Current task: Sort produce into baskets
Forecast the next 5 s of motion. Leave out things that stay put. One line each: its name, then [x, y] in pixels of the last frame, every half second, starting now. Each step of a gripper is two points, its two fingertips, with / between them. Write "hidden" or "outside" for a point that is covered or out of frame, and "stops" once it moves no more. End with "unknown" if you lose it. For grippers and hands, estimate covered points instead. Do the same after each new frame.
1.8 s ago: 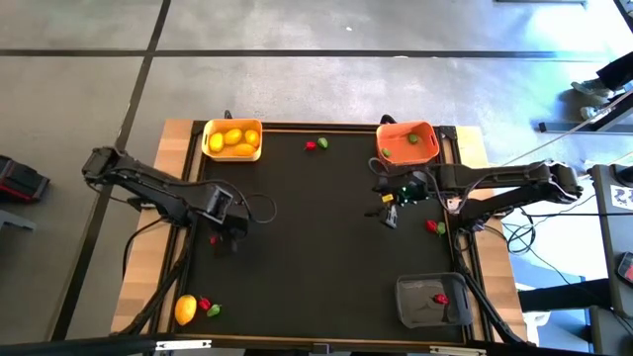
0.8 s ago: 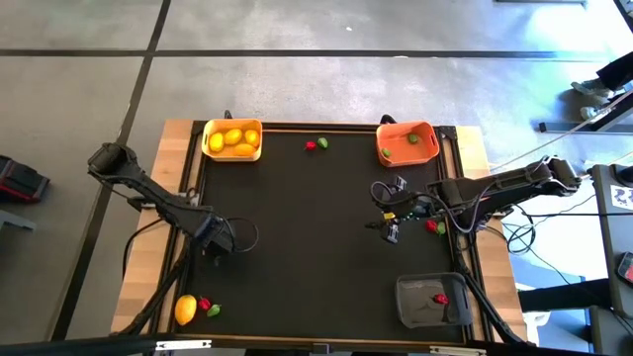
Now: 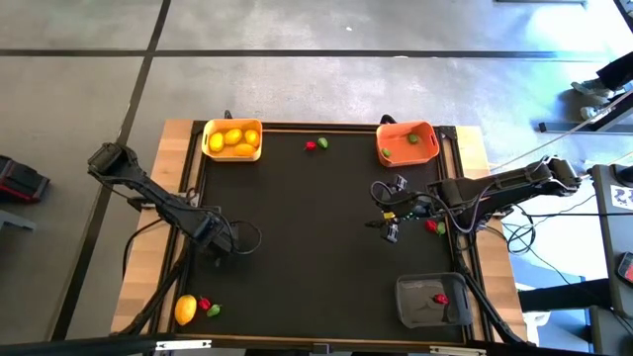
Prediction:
small red pepper: hidden hidden [292, 211] [302, 204] [314, 200] [318, 201] [318, 204] [322, 206] [349, 224] [386, 260] hidden
left gripper: [215, 235]/[211, 243] [220, 233]/[216, 241] [272, 214]/[270, 222] [303, 200]/[302, 207] [316, 197]/[315, 204] [319, 198]/[318, 205] [318, 199]/[317, 209] [315, 200]/[314, 214] [310, 202]/[307, 216] stops
right gripper: [371, 201]/[364, 224] [370, 200]/[362, 224] [357, 193]/[350, 221] [340, 191]/[335, 221] [325, 195]/[321, 222] [319, 198]/[316, 215] [318, 201]/[316, 210] [321, 203]/[320, 210] [348, 220]/[347, 227] [384, 256]/[385, 264] [408, 284]/[411, 291]

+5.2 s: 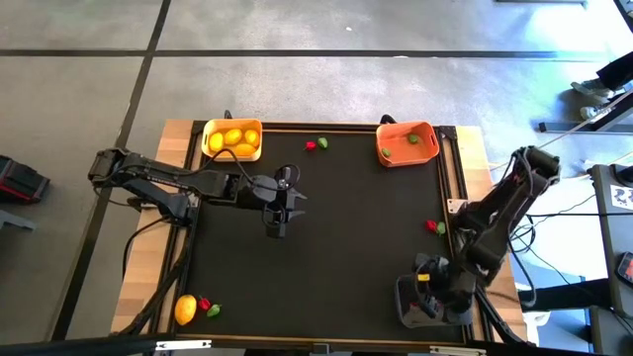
right gripper: [415, 292]/[419, 299] [421, 295]/[427, 302] [421, 292]/[431, 303] [425, 283]/[436, 294] [426, 261]/[435, 274] [426, 240]/[434, 254] [427, 225]/[433, 240] [429, 220]/[433, 236] [430, 220]/[433, 234] stops

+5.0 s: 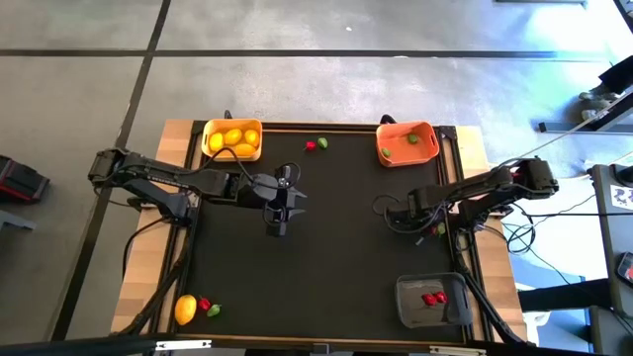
small red pepper: [431, 226] hidden hidden hidden hidden hidden hidden hidden [446, 285] stops
right gripper: [430, 222]/[432, 229] [428, 218]/[430, 226] [426, 220]/[429, 227] [426, 245]/[430, 252] [438, 273]/[443, 278] [444, 283]/[450, 288] [443, 281]/[453, 289] [436, 272]/[448, 283] [430, 253]/[440, 266] [430, 231]/[436, 244] [433, 219]/[437, 234]

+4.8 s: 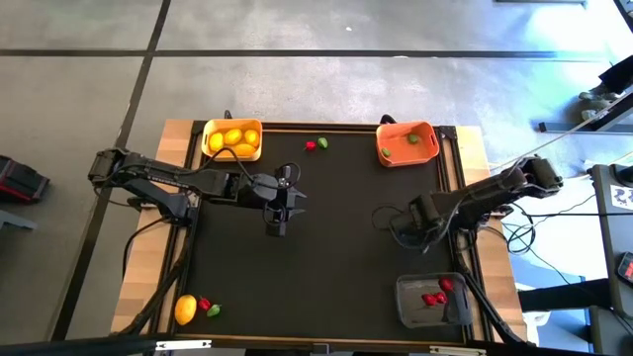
right gripper: [432, 221]/[436, 235] [434, 216]/[437, 231] [437, 218]/[439, 233] [439, 221]/[440, 234] [440, 222]/[440, 233] [436, 220]/[436, 227] [428, 214]/[428, 222] [424, 202]/[424, 210] [421, 178]/[419, 186] [418, 155]/[415, 162] [420, 144]/[416, 151]

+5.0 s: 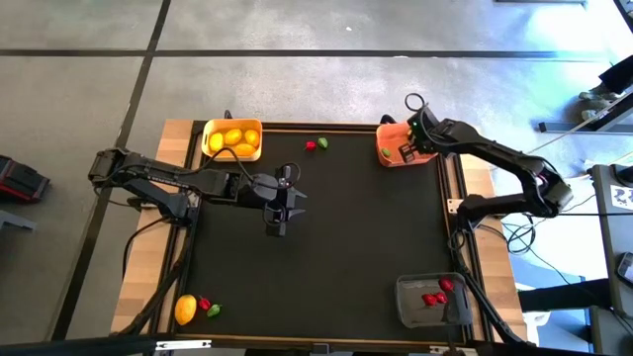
left gripper: [308, 197]/[306, 211] [308, 197]/[306, 211] [308, 197]/[306, 211] [308, 197]/[306, 211] [308, 197]/[306, 211] [307, 203]/[305, 217] [294, 197]/[292, 212] [279, 186]/[279, 201] stops
right gripper: [420, 144]/[416, 151] [419, 147]/[415, 153] [420, 146]/[413, 156] [420, 142]/[412, 154] [418, 136]/[410, 148] [380, 136]/[372, 149] [351, 145]/[343, 159] [333, 140]/[326, 152] [325, 137]/[317, 148] stops
middle gripper: outside [422, 341]/[440, 329] [422, 341]/[440, 329] outside outside outside outside [348, 336]/[369, 329] [337, 312]/[359, 306] [331, 296]/[352, 296] [332, 291]/[354, 294]

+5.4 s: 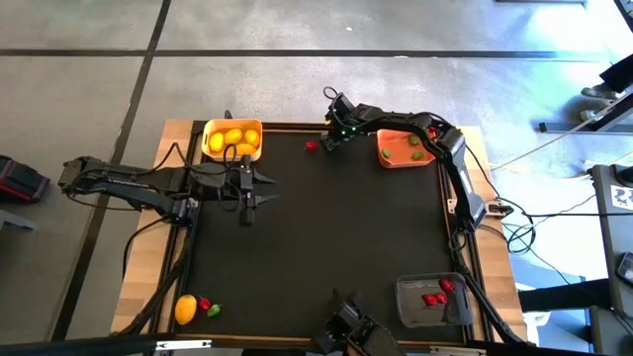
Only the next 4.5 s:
small green pepper: hidden [326, 132] [338, 132] [354, 129] [372, 135] [392, 148] hidden hidden [401, 158] [401, 158]
left gripper: [278, 183]/[279, 197] [278, 183]/[279, 197] [278, 183]/[279, 197] [277, 178]/[279, 192] [271, 155]/[275, 168] [261, 121]/[268, 134] [260, 115]/[268, 128] [262, 116]/[269, 128] [265, 122]/[272, 133] [268, 127]/[274, 139]
right gripper: [326, 138]/[320, 145] [328, 131]/[322, 138] [340, 129]/[334, 135] [356, 126]/[351, 133] [374, 132]/[368, 139] [394, 145]/[389, 152] [400, 147]/[393, 157] [400, 143]/[392, 154] [392, 128]/[384, 140] [364, 126]/[356, 139]
middle gripper: [334, 289]/[356, 291] [336, 295]/[357, 294] [347, 302]/[369, 299] [367, 311]/[391, 305] [392, 321]/[415, 312] [420, 330]/[440, 322] [427, 331]/[447, 324] [432, 332]/[452, 326] [434, 340]/[454, 332] [398, 343]/[418, 335]

